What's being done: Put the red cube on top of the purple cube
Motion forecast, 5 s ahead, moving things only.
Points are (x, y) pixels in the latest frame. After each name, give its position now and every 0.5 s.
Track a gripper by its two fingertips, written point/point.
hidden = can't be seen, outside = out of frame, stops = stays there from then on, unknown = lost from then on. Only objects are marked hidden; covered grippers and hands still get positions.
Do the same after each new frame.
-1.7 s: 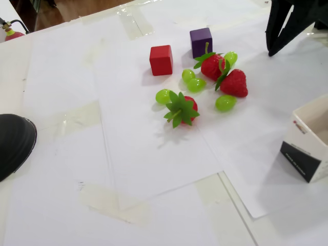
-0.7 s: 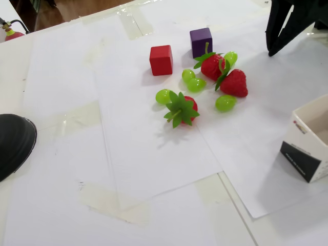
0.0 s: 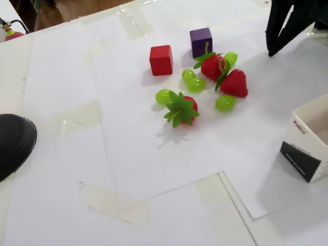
black robot gripper: (271, 55)/(269, 50) (266, 54)/(264, 49) (262, 53)/(260, 48) outside outside outside (157, 5)/(156, 2) (158, 30)/(157, 20) (159, 49)/(157, 33) (159, 58)/(157, 39) (160, 65)/(157, 44)

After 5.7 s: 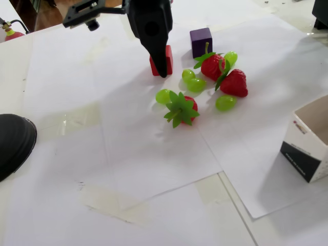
red cube: (161, 60) (160, 56) (159, 52) (156, 43) (184, 9) (205, 2) (200, 11) (199, 19) (198, 22) stops
black robot gripper: (163, 76)/(158, 51) (165, 71)/(159, 49) (168, 66)/(161, 46) (167, 57)/(159, 39) (197, 22)/(189, 5) (218, 14)/(209, 0) (212, 24)/(204, 7) (209, 32)/(201, 14) (209, 35)/(201, 16) (212, 37)/(201, 15) (214, 36)/(202, 7)

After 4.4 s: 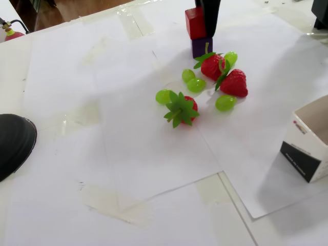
red cube: (198, 23) (197, 23) (197, 23) (197, 23) (197, 23) (197, 23) (197, 23) (177, 30) (156, 38) (171, 49) (175, 51)
purple cube: (201, 43) (201, 43) (201, 43) (201, 43) (201, 43) (201, 43) (201, 43) (205, 63) (208, 83) (209, 87) (209, 87)
toy strawberry: (232, 82) (232, 82) (232, 82) (232, 82) (232, 82) (232, 82) (232, 82) (241, 79) (251, 76) stops
black robot gripper: (211, 36)/(201, 16) (216, 39)/(202, 8) (209, 25)/(203, 0) outside outside outside (255, 58)/(254, 53) (256, 58)/(254, 53) (257, 58)/(255, 53) (256, 58)/(254, 53) (257, 48)/(256, 43)

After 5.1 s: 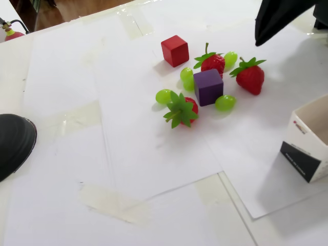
red cube: (175, 51) (175, 51) (175, 51) (175, 51) (175, 51) (175, 51) (175, 51) (176, 48) (179, 42) (181, 36) (188, 38)
black robot gripper: (258, 45)/(256, 40) outside outside (180, 5)/(165, 0) (182, 22)/(163, 11) (185, 42)/(166, 27) (186, 55)/(167, 38) (186, 61)/(167, 42) (187, 54)/(170, 36) (189, 46)/(174, 30) (196, 48)/(178, 31)

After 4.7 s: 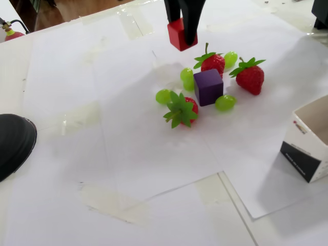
red cube: (182, 34) (191, 40) (200, 46) (205, 54) (209, 62) (210, 67) stops
black robot gripper: (190, 44)/(175, 27) (201, 51)/(181, 34) (212, 59)/(186, 40) (218, 67)/(190, 47) (221, 75)/(194, 55) (221, 81)/(191, 61) (215, 88)/(171, 65) (221, 89)/(175, 56) (224, 75)/(176, 39) outside outside

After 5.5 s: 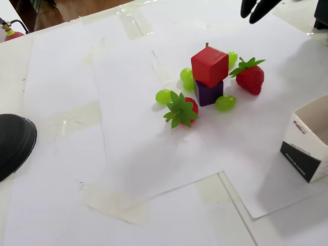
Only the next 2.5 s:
black robot gripper: (252, 23)/(243, 17) (244, 29)/(243, 25) (245, 41)/(244, 36) (249, 51)/(248, 46) (269, 56)/(267, 51) (269, 56)/(268, 51)

